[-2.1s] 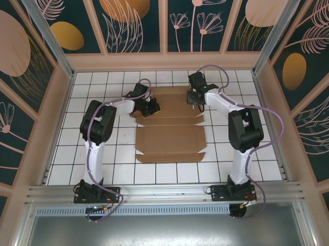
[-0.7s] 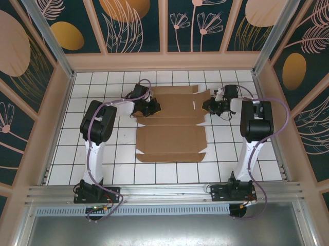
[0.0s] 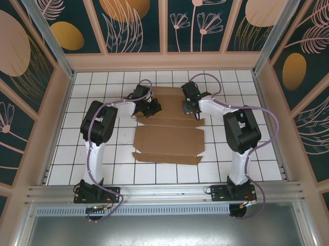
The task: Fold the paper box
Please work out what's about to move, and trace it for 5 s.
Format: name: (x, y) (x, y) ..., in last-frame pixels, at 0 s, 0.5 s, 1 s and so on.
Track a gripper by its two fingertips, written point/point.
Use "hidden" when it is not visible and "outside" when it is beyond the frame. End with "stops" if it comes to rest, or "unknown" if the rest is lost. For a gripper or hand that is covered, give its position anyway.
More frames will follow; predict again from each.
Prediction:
brown cardboard box blank: (169, 124) (170, 124) (170, 124) (171, 124) (171, 124) (171, 123) (171, 123) (175, 121) stops
robot's left gripper: (161, 110)/(161, 110) (161, 110)/(161, 110) (161, 111)/(161, 111) (160, 111)/(162, 110) (160, 115)/(162, 114) (158, 125)/(160, 124) (159, 124)/(161, 123) (166, 118)/(171, 117) (143, 94)/(152, 89) (143, 86)/(153, 81) (139, 81)/(150, 74)
robot's right gripper: (190, 108)/(192, 108) (188, 109)/(193, 107) (205, 107)/(205, 107) (202, 108)/(211, 107) (201, 111)/(210, 113) (197, 117)/(206, 121) (188, 116)/(195, 119) (190, 98)/(199, 100) (175, 112)/(190, 112) (173, 107)/(188, 107) (174, 110)/(188, 109)

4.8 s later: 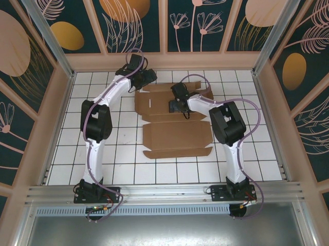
robot's left gripper: (142, 83)/(152, 77) (139, 81)/(148, 75) (140, 87)/(149, 81) (144, 89)/(152, 83) (148, 89)/(156, 83) (150, 87)/(157, 80) (144, 83)/(153, 77) (130, 98)/(139, 93) (139, 98)/(140, 97) (137, 99)/(139, 98) (137, 103)/(140, 101)

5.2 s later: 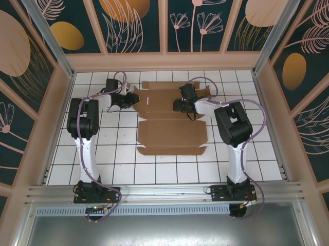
brown cardboard box blank: (172, 118) (173, 118) (174, 122) (175, 124) (175, 125) stops
robot's left gripper: (138, 103)/(140, 101) (138, 104)/(138, 104) (144, 102)/(145, 102) (149, 103)/(149, 103) (161, 106)/(161, 106) (144, 101)/(147, 101) (141, 101)/(142, 101) (141, 102)/(146, 101) (142, 113)/(150, 109) (141, 120)/(149, 117) (148, 118)/(154, 116)
robot's right gripper: (176, 108)/(185, 108) (177, 108)/(185, 108) (177, 110)/(187, 112) (183, 119)/(192, 120) (183, 117)/(192, 120) (183, 117)/(192, 119) (183, 116)/(191, 117) stops

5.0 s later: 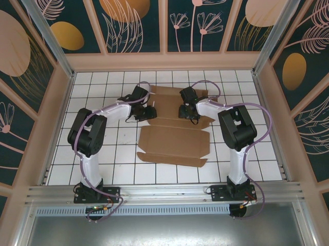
brown cardboard box blank: (177, 126) (177, 126) (176, 126) (173, 124) (172, 117) (172, 116) (172, 116) (170, 116) (169, 117) (166, 117) (165, 117)
robot's left gripper: (148, 117)/(154, 116) (156, 118)/(162, 116) (169, 104)/(169, 104) (169, 127)/(169, 127) (163, 111)/(163, 111) (159, 115)/(159, 115) (161, 116)/(161, 116) (158, 115)/(158, 115) stops
robot's right gripper: (183, 115)/(192, 116) (183, 115)/(191, 116) (183, 112)/(191, 113) (187, 113)/(194, 115) (179, 126)/(187, 128) (207, 106)/(217, 111) (204, 113)/(210, 117) (202, 119)/(205, 121) (203, 120)/(203, 120) (201, 121)/(202, 122) (198, 120)/(199, 121)

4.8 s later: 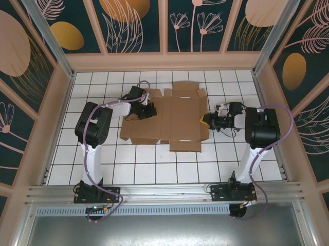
brown cardboard box blank: (166, 117) (164, 117) (164, 118) (169, 116) (171, 114) (171, 113) (174, 114) stops
robot's left gripper: (156, 115)/(156, 115) (154, 115)/(155, 115) (155, 117)/(155, 117) (160, 123)/(160, 123) (171, 129)/(171, 129) (162, 113)/(162, 113) (157, 129)/(157, 129) (163, 130)/(163, 130) (159, 126)/(159, 126) stops
robot's right gripper: (199, 120)/(200, 122) (198, 118)/(199, 119) (194, 125)/(195, 126) (197, 120)/(198, 120) (194, 106)/(196, 106) (194, 105)/(194, 105) (195, 106)/(196, 106) (191, 105)/(192, 104) (191, 105)/(195, 103) (193, 106)/(196, 104) (204, 106)/(206, 106)

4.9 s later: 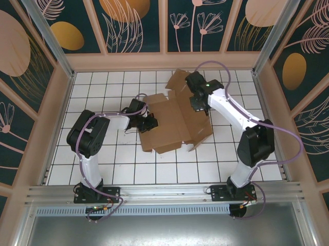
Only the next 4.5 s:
brown cardboard box blank: (176, 114) (172, 112) (168, 111) (166, 108) (165, 108) (166, 108) (166, 110) (162, 109) stops
robot's left gripper: (157, 126)/(157, 126) (156, 125)/(156, 125) (162, 101)/(166, 97) (171, 80)/(175, 75) (173, 77)/(178, 71) (178, 77)/(178, 77) (173, 82)/(173, 82) (154, 78)/(154, 78) (148, 85)/(148, 85) (144, 87)/(144, 87)
robot's right gripper: (201, 106)/(205, 105) (208, 109)/(208, 109) (196, 101)/(196, 101) (194, 98)/(195, 98) (193, 98)/(193, 98) (192, 98)/(193, 98) (189, 93)/(197, 89) (194, 96)/(201, 95) (173, 132)/(174, 131) (176, 140)/(177, 140)

